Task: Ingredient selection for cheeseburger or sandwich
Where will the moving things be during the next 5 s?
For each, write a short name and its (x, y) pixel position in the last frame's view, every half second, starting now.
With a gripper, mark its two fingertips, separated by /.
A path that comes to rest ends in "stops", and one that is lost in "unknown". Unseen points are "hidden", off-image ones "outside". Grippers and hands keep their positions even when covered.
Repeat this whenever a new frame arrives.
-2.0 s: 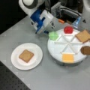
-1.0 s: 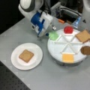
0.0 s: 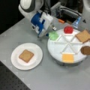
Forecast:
green lettuce leaf: (54, 36) (54, 36) (54, 36) (54, 36) (53, 35) (50, 33) (47, 30) (44, 29) (38, 34) (34, 39) (30, 44)
gripper: (51, 36)/(55, 30) (51, 37)/(55, 31) (51, 36)/(54, 32) (52, 35)/(53, 34) (52, 34)/(52, 34) (49, 32)/(49, 31) (45, 27)/(46, 27) (43, 27)/(43, 27) (37, 32)/(37, 31) (33, 36)/(33, 36) (29, 42)/(30, 42)

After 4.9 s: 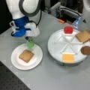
green lettuce leaf: (31, 43) (26, 48) (24, 51) (25, 53) (25, 54) (25, 54) (25, 54) (29, 55) (33, 57) (33, 57) (33, 57)
gripper: (30, 41)/(30, 41) (25, 46)/(26, 46) (23, 48)/(24, 48) (24, 51)/(24, 51) (24, 51)/(25, 51) (25, 52)/(25, 52) (25, 52)/(25, 52) (23, 52)/(26, 52) (20, 51)/(28, 50) (20, 48)/(28, 48) (21, 44)/(30, 43)

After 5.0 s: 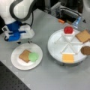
gripper: (21, 44)/(30, 43) (28, 40)/(37, 40) (38, 37)/(48, 40) (45, 34)/(55, 39) (53, 33)/(62, 39) (58, 33)/(68, 38) (61, 34)/(72, 39) (63, 35)/(74, 40) (62, 36)/(74, 41) (63, 37)/(74, 42) (63, 39)/(74, 44)

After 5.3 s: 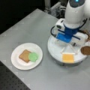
bread slice: (84, 36) (84, 36) (84, 36) (84, 36) (83, 36) (82, 35) (80, 33) hidden hidden hidden hidden
brown burger patty: (86, 50) (86, 50) (86, 50) (86, 50) (87, 50) (87, 49) (87, 46) (87, 43) (86, 40) (85, 38) (84, 37)
yellow cheese slice: (68, 58) (68, 58) (68, 58) (68, 58) (69, 59) (71, 58) (74, 58) (77, 57) (80, 55) (83, 54) (84, 53)
gripper: (63, 40)/(74, 45) (63, 41)/(74, 46) (63, 41)/(74, 46) (63, 42)/(74, 47) (63, 42)/(74, 46) (62, 43)/(74, 46) (61, 43)/(74, 45) (61, 45)/(73, 44) (61, 46)/(73, 44) (62, 47)/(73, 43) (63, 48)/(73, 43)

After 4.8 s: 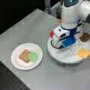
gripper: (62, 47)/(73, 43) (63, 48)/(73, 43) (63, 48)/(73, 43) (62, 47)/(73, 43) (62, 46)/(73, 43) (62, 43)/(74, 40) (62, 40)/(75, 38) (61, 35)/(75, 35) (61, 32)/(73, 36) (58, 29)/(68, 34) (53, 22)/(62, 25)

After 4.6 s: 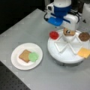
gripper: (57, 28)/(67, 33) (52, 21)/(61, 24) (50, 21)/(57, 21) (48, 27)/(53, 25) (48, 30)/(52, 27) (47, 35)/(50, 30) (48, 36)/(50, 31) (50, 37)/(53, 32) (50, 38)/(53, 33) (50, 37)/(52, 32) (51, 36)/(53, 32)

